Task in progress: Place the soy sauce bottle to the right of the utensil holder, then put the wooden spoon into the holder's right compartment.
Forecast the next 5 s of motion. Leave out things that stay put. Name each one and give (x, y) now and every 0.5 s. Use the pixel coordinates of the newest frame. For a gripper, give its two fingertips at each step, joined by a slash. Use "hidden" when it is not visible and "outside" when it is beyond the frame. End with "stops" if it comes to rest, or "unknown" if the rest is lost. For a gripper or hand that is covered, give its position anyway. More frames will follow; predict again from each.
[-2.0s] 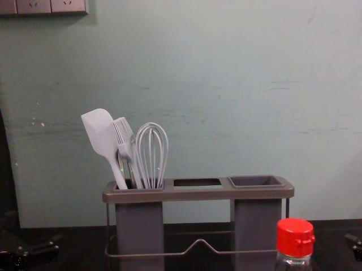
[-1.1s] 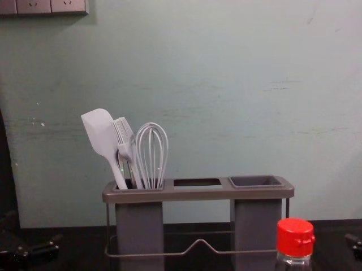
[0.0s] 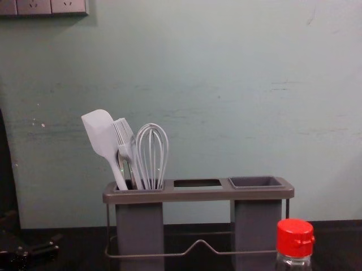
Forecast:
soy sauce bottle with red cap: (294, 257) (294, 257) (294, 257) (294, 257) (294, 257) (294, 257) (294, 256) (295, 254) (296, 253) (329, 243) hidden
robot's right gripper: outside outside outside outside/(324, 236) (285, 265)/(307, 227) (274, 262)/(298, 227) (274, 261)/(297, 228) (279, 252)/(292, 233) (282, 249)/(291, 235) (308, 225)/(316, 212) outside

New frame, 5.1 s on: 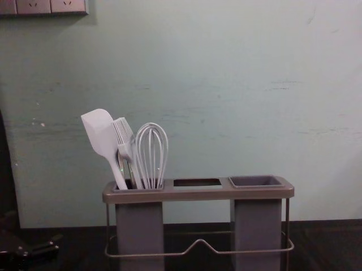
soy sauce bottle with red cap: hidden (356, 240) (345, 228) (337, 228) (335, 231) stops
robot's right gripper: outside outside (337, 181)/(348, 175) (329, 185)/(339, 179) (327, 189)/(338, 182) (324, 189)/(340, 180) (319, 193)/(347, 178) (324, 183)/(353, 166) (353, 170)/outside (333, 263)/(346, 221) outside

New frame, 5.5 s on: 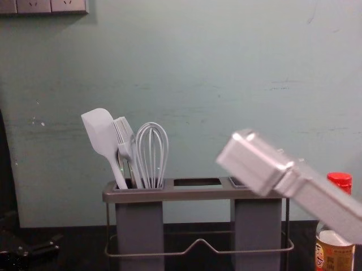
robot's right gripper: outside outside outside outside outside outside outside outside outside outside/(162, 249) (139, 147)/(178, 116)

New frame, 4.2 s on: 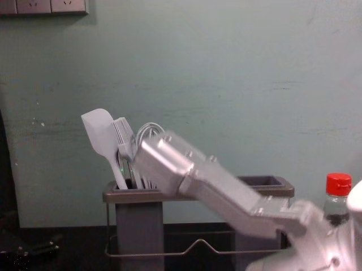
wooden spoon: hidden hidden (225, 157) (249, 109) (253, 102) (245, 99) (239, 100) (237, 109) (238, 123) (243, 135) (245, 150)
robot's right gripper: outside (125, 232)/(165, 195) (159, 104)/(197, 76) (198, 56)/(232, 30) (211, 58)/(241, 34) (204, 60)/(234, 37) (200, 64)/(229, 41) (199, 75)/(227, 53) (199, 85)/(226, 63) (204, 99)/(232, 76) (209, 107)/(237, 85)

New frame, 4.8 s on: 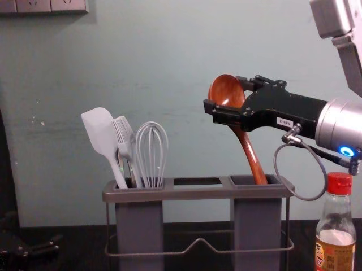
wooden spoon: (246, 142) (242, 161) (239, 180) (238, 184) stops
robot's right gripper: (208, 105)/(235, 83) (209, 107)/(236, 85) (206, 109)/(239, 83) (208, 109)/(241, 83) (225, 101)/(261, 75) (280, 129)/(324, 103) (325, 201)/outside (346, 244)/outside (346, 239)/outside stops

